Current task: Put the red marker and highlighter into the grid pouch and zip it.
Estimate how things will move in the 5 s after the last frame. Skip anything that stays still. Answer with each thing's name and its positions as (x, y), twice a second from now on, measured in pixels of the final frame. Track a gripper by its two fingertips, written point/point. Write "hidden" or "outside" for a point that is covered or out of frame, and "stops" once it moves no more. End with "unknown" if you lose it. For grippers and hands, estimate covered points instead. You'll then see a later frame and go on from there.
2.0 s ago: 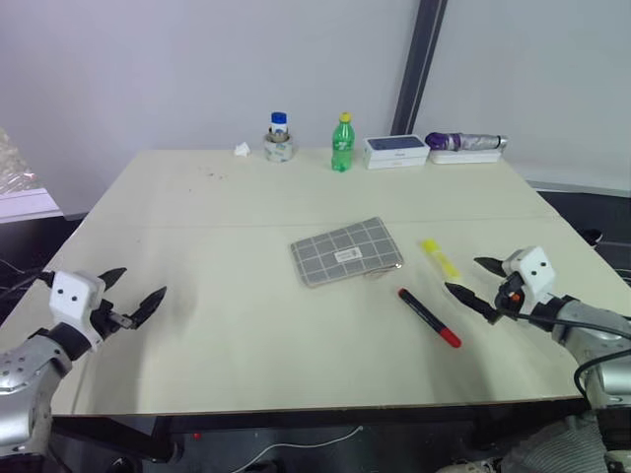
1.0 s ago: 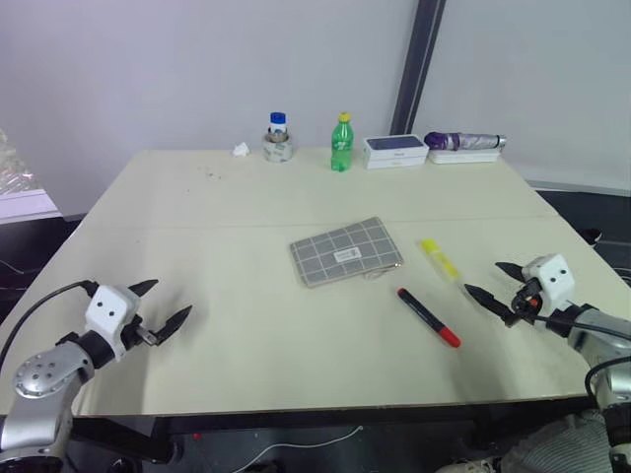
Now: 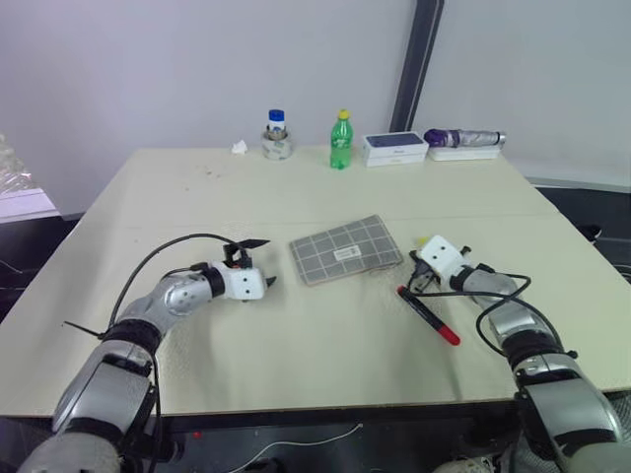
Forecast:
gray grid pouch: (347, 252) (348, 251) (344, 251) (341, 247) (326, 246) (328, 247) (326, 246) (323, 232) (331, 256) (335, 254) (329, 254)
left gripper: (270, 240)/(277, 277) (300, 238)/(302, 278) (314, 241)/(311, 276) (315, 264)/(314, 270) (297, 261)/(296, 268) (300, 259)/(300, 266) (301, 257)/(301, 265) (304, 264)/(305, 270) (302, 263)/(303, 270) (303, 264)/(304, 271) (298, 265)/(298, 272)
right gripper: (409, 252)/(441, 248) (400, 262)/(428, 248) (396, 262)/(423, 248) (397, 260)/(423, 247) (387, 258)/(418, 240) (368, 259)/(389, 248) (358, 254)/(367, 250) (317, 256)/(320, 253) (300, 287)/(302, 282) (286, 311)/(299, 279) (348, 289)/(367, 262)

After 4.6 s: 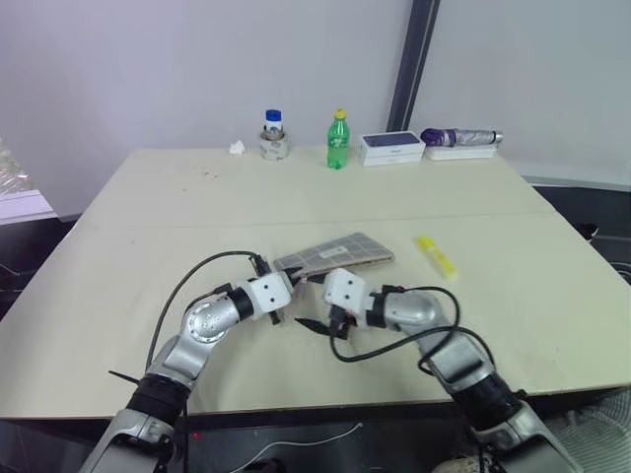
gray grid pouch: (334, 254) (328, 254) (323, 253) (319, 252) (321, 252) (324, 249) (326, 244) (329, 245) (336, 258) (340, 263) (334, 254)
yellow highlighter: (439, 258) (439, 258) (439, 258) (439, 258) (439, 258) (418, 260) (383, 262) (370, 264) (364, 273) (350, 275) (347, 262)
left gripper: (303, 266)/(303, 273) (297, 265)/(297, 272) (292, 264)/(292, 271) (289, 263)/(289, 270) (291, 262)/(291, 270) (292, 259)/(293, 267) (293, 253)/(294, 261) (297, 257)/(298, 264) (305, 268)/(304, 275) (310, 268)/(309, 275) (304, 256)/(304, 263)
right gripper: (294, 318)/(304, 278) (361, 282)/(383, 258) (419, 254)/(448, 242) (440, 256)/(458, 246) (437, 264)/(450, 251) (416, 272)/(427, 257) (387, 278)/(396, 263) (373, 277)/(382, 263) (357, 280)/(364, 265) (334, 279)/(340, 258) (352, 287)/(360, 245)

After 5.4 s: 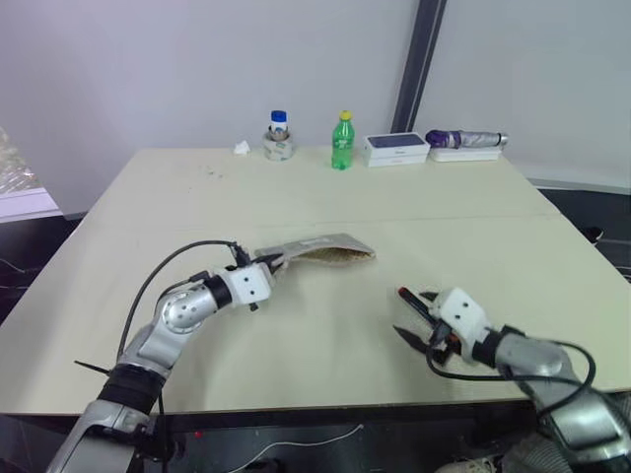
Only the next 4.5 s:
gray grid pouch: (317, 250) (322, 252) (329, 254) (336, 259) (342, 266) (339, 267) (348, 267) (348, 267) (342, 266) (339, 270)
black marker with red cap: (429, 316) (426, 319) (392, 308) (383, 288) (355, 278) hidden hidden hidden hidden hidden
left gripper: (284, 253)/(284, 261) (291, 257)/(291, 265) (296, 261)/(296, 269) (305, 266)/(305, 274) (312, 272)/(312, 280) (307, 275)/(307, 283) (317, 277)/(316, 285) (310, 272)/(312, 286) (294, 264)/(301, 287) (269, 255)/(286, 295)
right gripper: (392, 325)/(418, 294) (414, 325)/(425, 313) (381, 311)/(388, 300) (368, 287)/(374, 278) (329, 279)/(333, 266) (337, 297)/(347, 254) (305, 312)/(328, 282) (314, 305)/(336, 284) (352, 294)/(371, 275) (382, 292)/(404, 266)

